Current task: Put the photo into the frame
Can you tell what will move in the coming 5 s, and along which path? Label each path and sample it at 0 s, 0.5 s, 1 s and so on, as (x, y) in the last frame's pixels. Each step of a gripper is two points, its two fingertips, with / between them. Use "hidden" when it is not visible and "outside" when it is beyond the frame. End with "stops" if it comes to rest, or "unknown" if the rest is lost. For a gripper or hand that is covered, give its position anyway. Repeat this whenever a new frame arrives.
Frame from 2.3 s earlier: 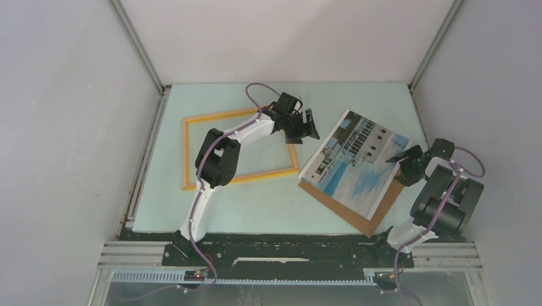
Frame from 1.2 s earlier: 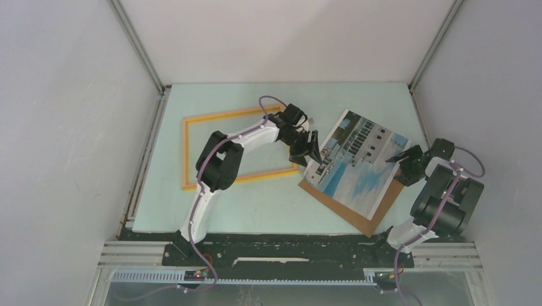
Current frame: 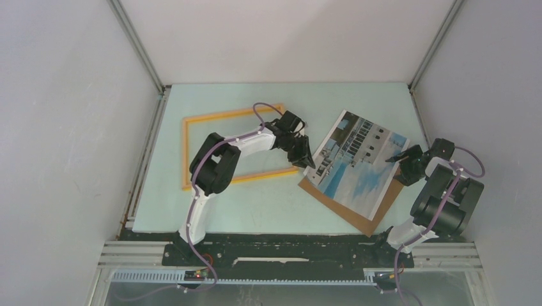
photo of white building: (357, 161) (353, 160) (307, 142) hidden (217, 135) (229, 157) (255, 166) (260, 157) (272, 156) stops
robot's left gripper: (312, 168)/(315, 167) (307, 164)/(307, 164) (274, 118)/(274, 118) (220, 76)/(220, 76) (246, 145)/(246, 145) (268, 173)/(268, 173) (296, 156)/(296, 156) (303, 133)/(303, 133) (314, 129)/(314, 129) (314, 128)/(314, 128) (310, 128)/(315, 128)
robot's right gripper: (387, 161)/(393, 176) (387, 162)/(396, 178) (364, 129)/(380, 143) (331, 130)/(346, 141) (303, 129)/(314, 141) (295, 136)/(304, 149) (319, 148)/(326, 164) (320, 170)/(332, 176) (295, 180)/(311, 179) (300, 165)/(313, 166) (310, 165)/(310, 165)

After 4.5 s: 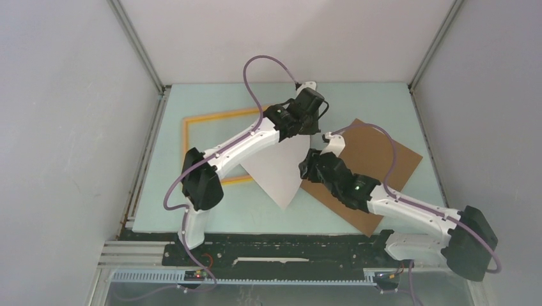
photo of white building: (273, 155) (276, 156) (282, 149) (272, 145) (258, 142) (248, 141) (240, 142) (236, 143) stops
robot's left gripper: (315, 127)/(315, 127) (308, 127)/(316, 127) (243, 105)/(272, 105) (194, 122)/(226, 121) (200, 130)/(230, 131) (203, 129)/(233, 130) (202, 130)/(232, 131) (203, 130)/(233, 131) (205, 133)/(234, 134) (215, 139)/(242, 141) (291, 170)/(312, 175)
robot's right gripper: (300, 165)/(312, 166) (310, 165)/(310, 165) (320, 154)/(320, 154) (311, 133)/(311, 133) (289, 120)/(289, 120) (283, 121)/(283, 121) (267, 118)/(267, 118) (267, 122)/(268, 122) (271, 114)/(289, 115) (319, 146)/(338, 151) (387, 169)/(400, 188)

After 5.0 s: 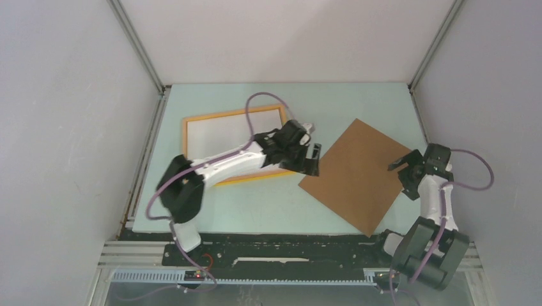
brown backing board: (362, 174) (362, 174) (362, 174) (361, 173) (357, 167) (347, 160) (348, 152) (351, 150) (343, 152) (323, 157) (316, 160)
robot's left gripper: (297, 169)/(317, 173) (314, 156)/(335, 161) (309, 165)/(330, 168) (316, 170)/(336, 170) (312, 160)/(332, 155) (303, 150)/(317, 138) (310, 139)/(320, 125) (311, 140)/(324, 128) (323, 157)/(328, 142) (304, 167)/(311, 162) (296, 168)/(304, 164)
robot's right gripper: (390, 170)/(402, 189) (394, 182)/(403, 202) (392, 180)/(400, 200) (390, 175)/(398, 194) (381, 170)/(391, 188) (367, 167)/(377, 183) (364, 164)/(375, 180) (363, 163)/(374, 179) (350, 160)/(360, 175) (340, 160)/(350, 173) (335, 163)/(344, 176)

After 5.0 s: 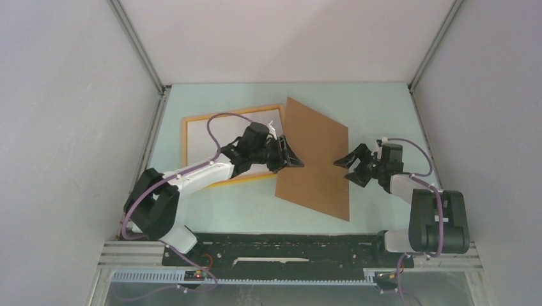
brown backing board: (315, 160) (307, 154) (278, 131) (244, 109) (246, 112) (257, 122) (266, 127) (276, 132) (282, 121) (263, 124) (247, 132)
robot's left gripper: (295, 168)/(303, 164) (291, 161)/(291, 161) (268, 140)/(268, 140) (229, 117)/(229, 117) (237, 129)/(237, 129) (248, 143)/(248, 143) (254, 145)/(254, 145) (254, 143)/(259, 155) (241, 136)/(264, 156) (173, 143)/(191, 127) (171, 164)/(183, 148)
robot's right gripper: (335, 163)/(344, 176) (335, 170)/(345, 183) (351, 144)/(363, 156) (342, 134)/(349, 150) (340, 110)/(341, 131) (329, 81)/(332, 101) (315, 112)/(319, 125) (322, 119)/(322, 119) (330, 114)/(330, 114) (298, 117)/(298, 117) (283, 128)/(283, 128)

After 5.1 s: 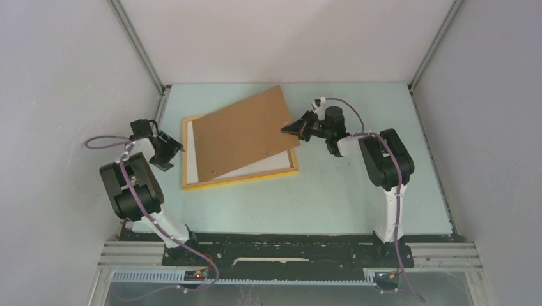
robot's left gripper: (173, 165)/(183, 151) (181, 156)/(185, 150) (184, 154)/(186, 150) (184, 154)/(186, 150) (185, 153)/(187, 149) (185, 153)/(187, 148) stops
robot's right gripper: (282, 129)/(282, 129) (278, 130)/(278, 130) (275, 131)/(275, 131) (276, 138)/(276, 138) (276, 142)/(286, 146) (280, 139)/(295, 140) (282, 131)/(298, 134) (280, 130)/(293, 133) (281, 135)/(294, 136) stops

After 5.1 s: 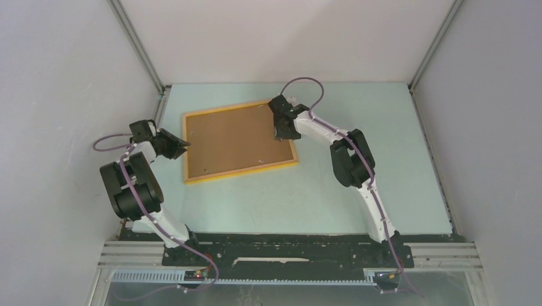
robot's left gripper: (187, 149)/(189, 144) (187, 149)/(189, 144) (187, 149)/(189, 144) (187, 149)/(189, 144) (187, 149)/(189, 144) (187, 149)/(189, 144) (188, 150)/(191, 145) (198, 170)/(203, 159) (167, 149)/(184, 137) (172, 135)/(189, 127) (178, 137)/(191, 133)

